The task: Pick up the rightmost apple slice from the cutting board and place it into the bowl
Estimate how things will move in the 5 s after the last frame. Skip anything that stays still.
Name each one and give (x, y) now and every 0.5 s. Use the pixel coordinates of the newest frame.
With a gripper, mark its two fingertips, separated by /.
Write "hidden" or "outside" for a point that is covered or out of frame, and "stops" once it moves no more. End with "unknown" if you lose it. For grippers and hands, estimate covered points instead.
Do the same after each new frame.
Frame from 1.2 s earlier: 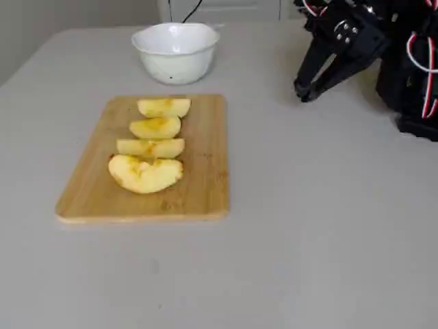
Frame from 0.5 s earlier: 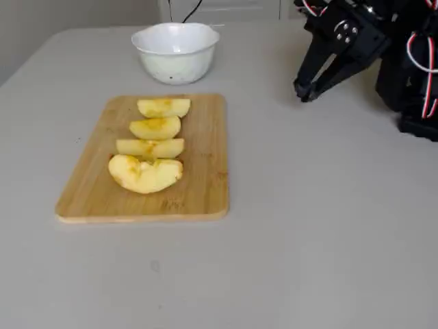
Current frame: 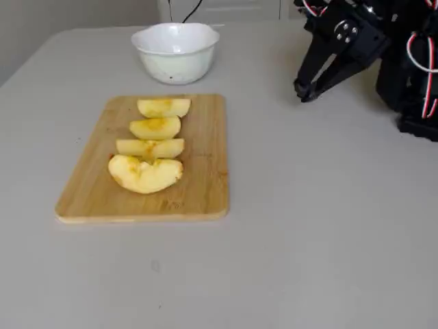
red-skinned apple slice: (164, 108) (164, 108) (164, 108) (164, 108) (164, 108) (164, 108) (168, 104) (173, 100) (175, 104) (179, 105) (174, 88)
black robot gripper: (299, 95)/(305, 101) (299, 95)/(305, 101) (296, 97)/(301, 103) (288, 82)/(292, 84) (214, 52)/(214, 47) (163, 86)/(183, 74) (157, 100)/(175, 88) (158, 105)/(170, 95) (156, 94)/(164, 91) (159, 108)/(182, 92) (158, 93)/(179, 78)

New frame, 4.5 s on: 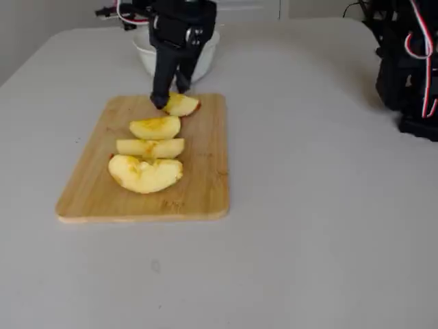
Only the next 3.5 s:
red-skinned apple slice: (179, 105) (174, 88) (169, 72) (165, 59) hidden hidden hidden hidden
black robot gripper: (159, 108)/(182, 92) (158, 93)/(179, 78) (156, 79)/(176, 65) (155, 63)/(175, 52) (152, 45)/(183, 41) (151, 30)/(190, 32) outside (304, 90)/(309, 96)

